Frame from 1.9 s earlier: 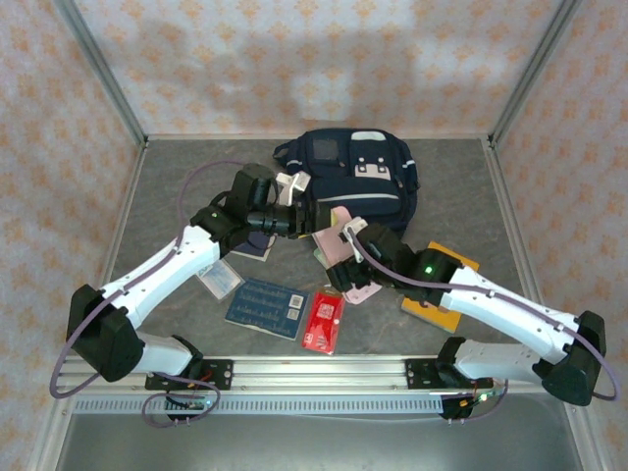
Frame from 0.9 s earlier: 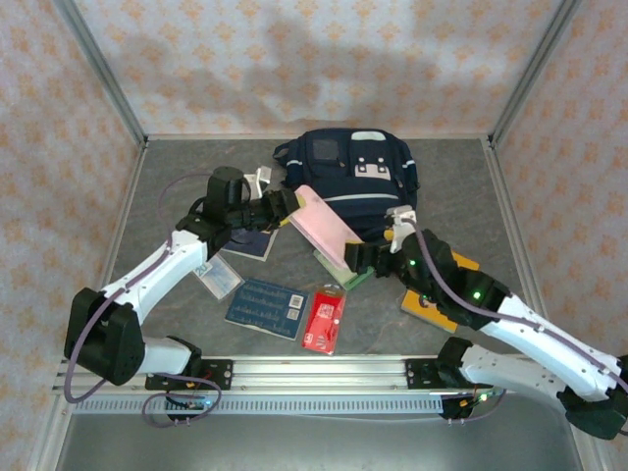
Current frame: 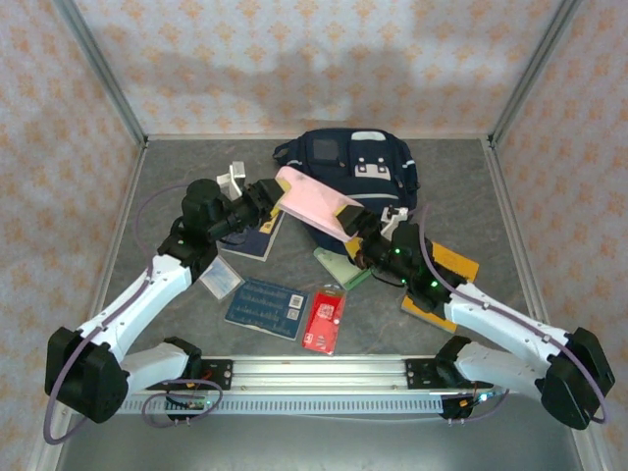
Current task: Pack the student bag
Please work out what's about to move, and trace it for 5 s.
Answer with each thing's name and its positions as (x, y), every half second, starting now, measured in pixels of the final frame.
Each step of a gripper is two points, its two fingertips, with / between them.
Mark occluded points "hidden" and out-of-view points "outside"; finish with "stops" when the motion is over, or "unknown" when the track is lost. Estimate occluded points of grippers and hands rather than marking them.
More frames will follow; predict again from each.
navy backpack: (353, 191) (353, 191) (353, 191) (353, 191) (353, 191) (353, 191) (353, 191) (353, 191) (352, 186) (348, 183) (344, 182)
pink pencil case: (319, 204) (317, 202) (316, 201) (318, 203) (322, 203) (352, 206) (421, 213) (444, 223) (443, 229) (419, 220) (390, 207)
robot's left gripper: (285, 193)/(288, 186) (282, 192)/(284, 186) (282, 193)/(283, 186) (283, 195)/(284, 188) (287, 195)/(288, 188) (288, 205)/(291, 188) (309, 174)/(333, 176) (341, 196)/(358, 219) (351, 206)/(356, 215) (353, 186)/(353, 186) (336, 145)/(336, 145)
robot's right gripper: (336, 212)/(344, 236) (345, 209)/(346, 221) (346, 210)/(347, 218) (338, 207)/(338, 216) (346, 209)/(346, 218) (354, 212)/(354, 216) (432, 217)/(438, 223) (451, 234)/(461, 239) (444, 238)/(455, 242) (442, 236)/(453, 240) (399, 216)/(408, 220)

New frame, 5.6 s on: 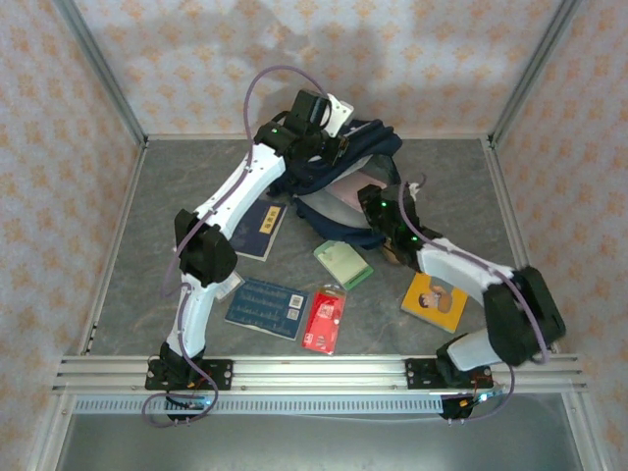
navy backpack: (339, 180) (338, 178) (333, 175) (328, 173) (324, 171) (322, 173) (321, 174) (323, 182) stops
pink pencil case: (356, 192) hidden hidden (329, 166) (326, 165) (322, 166) (321, 166) hidden hidden hidden hidden
brown glasses case: (391, 244) (391, 244) (391, 244) (391, 244) (391, 244) (391, 244) (389, 244) (404, 235) (409, 232) stops
robot's left gripper: (342, 142)/(342, 142) (340, 131)/(340, 131) (332, 123)/(332, 123) (327, 121)/(327, 121) (317, 115)/(317, 115) (317, 116)/(317, 116) (317, 113)/(317, 113) (317, 112)/(317, 112) (334, 116)/(340, 117) (345, 167)/(366, 194) (342, 189)/(354, 211)
robot's right gripper: (364, 190)/(367, 198) (323, 155)/(328, 177) (332, 162)/(345, 184) (380, 199)/(405, 210) (379, 245)/(413, 237) (376, 247)/(406, 239) (378, 247)/(396, 245) (396, 240)/(416, 240) (387, 214)/(407, 217) (402, 221)/(422, 225) (401, 235)/(421, 239)

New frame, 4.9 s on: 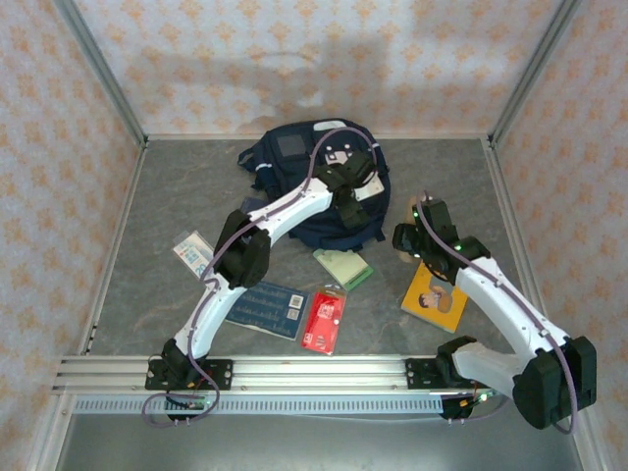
navy backpack: (325, 184) (324, 181) (322, 183) (320, 184) (320, 183) (315, 177) (314, 177) (318, 183) (321, 185) stops
brown glasses case: (412, 230) (407, 232) (401, 228) (392, 220) hidden hidden hidden hidden hidden hidden hidden
robot's left gripper: (340, 187)/(355, 215) (350, 200)/(350, 200) (346, 164)/(346, 164) (340, 150)/(340, 150) (342, 145)/(342, 145) (331, 129)/(331, 129) (330, 128)/(330, 128) (348, 145)/(348, 145) (343, 159)/(358, 164) (294, 239)/(304, 239) (314, 238)/(322, 237)
robot's right gripper: (402, 234)/(422, 238) (397, 237)/(417, 241) (391, 234)/(410, 239) (366, 216)/(381, 224) (313, 182)/(325, 190) (288, 161)/(305, 176) (320, 175)/(345, 184) (369, 220)/(377, 221) (365, 258)/(381, 258) (360, 278)/(377, 283) (364, 262)/(376, 273)

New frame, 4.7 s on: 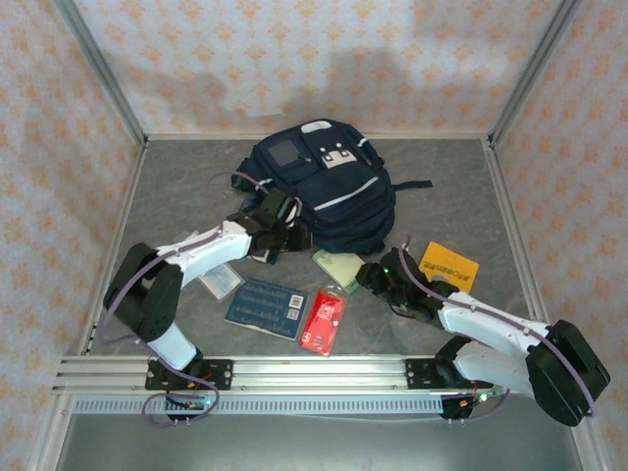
green notepad: (343, 267) (344, 267) (344, 268) (352, 270) (356, 269) (354, 265) (353, 262) (358, 262) (379, 264) (380, 267) (383, 268)
robot's left gripper: (299, 241)/(308, 241) (316, 238)/(324, 237) (320, 252)/(332, 251) (329, 270)/(338, 270) (330, 270)/(333, 270) (329, 268)/(332, 268) (330, 268)/(331, 268) (323, 267)/(333, 269) (334, 184)/(354, 194) (346, 182)/(371, 198) (353, 195)/(363, 202)
robot's right gripper: (361, 273)/(376, 282) (368, 267)/(380, 278) (369, 269)/(384, 280) (365, 269)/(384, 282) (364, 270)/(381, 280) (360, 257)/(373, 267) (352, 251)/(364, 259) (360, 252)/(364, 255) (383, 257)/(388, 260) (385, 263)/(390, 265) (385, 264)/(389, 266)

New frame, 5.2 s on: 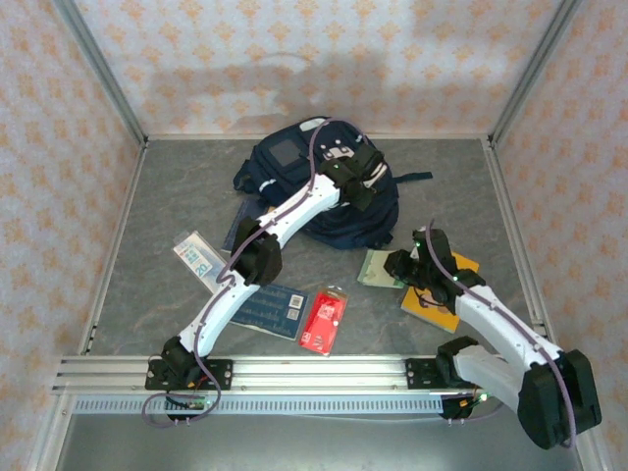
navy backpack: (325, 183) (322, 181) (319, 185) (316, 185) (312, 180) (306, 172) (308, 176) (334, 199) stops
green notepad: (384, 269) (396, 249) (386, 217) (367, 192) (355, 180) hidden hidden hidden hidden hidden hidden
navy book with yellow label: (254, 229) (254, 229) (256, 236) (256, 238) (256, 238) (256, 238) (256, 238) (259, 246) stops
robot's left gripper: (359, 195)/(359, 195) (335, 144)/(335, 144) (333, 142)/(333, 142) (331, 137)/(331, 137) (330, 130)/(330, 130) (317, 122)/(317, 122) (321, 125)/(321, 125) (360, 156)/(360, 156) (345, 175)/(359, 177) (292, 267)/(304, 267) (312, 308)/(318, 310)
robot's right gripper: (388, 262)/(393, 264) (405, 244)/(410, 247) (396, 217)/(399, 221) (369, 184)/(372, 188) (338, 159)/(339, 164) (318, 140)/(324, 159) (348, 157)/(357, 177) (396, 196)/(407, 211) (384, 231)/(400, 238) (353, 278)/(369, 280) (346, 294)/(361, 298)

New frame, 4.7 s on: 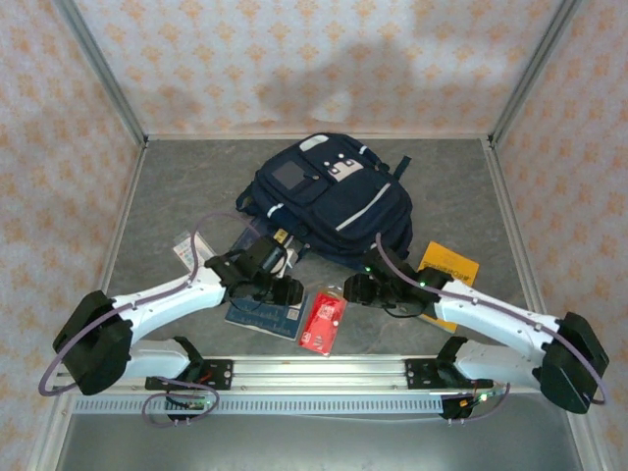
red stationery packet: (324, 321) (325, 321) (325, 320) (326, 320) (327, 319) (328, 318) (330, 320) (335, 322) (337, 317) (340, 309) (341, 303)
robot's left gripper: (291, 295)/(301, 296) (317, 316)/(320, 317) (309, 338)/(310, 339) (313, 337)/(314, 338) (316, 338)/(316, 338) (317, 340)/(317, 340) (317, 340)/(317, 340) (318, 340)/(318, 340) (318, 339)/(318, 339) (325, 320)/(325, 320) (326, 320)/(326, 320)
robot's right gripper: (348, 290)/(363, 293) (344, 294)/(360, 297) (337, 281)/(353, 283) (330, 286)/(346, 288) (331, 283)/(342, 287) (329, 276)/(338, 284) (336, 278)/(340, 283) (352, 291)/(352, 291) (361, 292)/(376, 299) (360, 302)/(373, 310) (359, 297)/(372, 304)

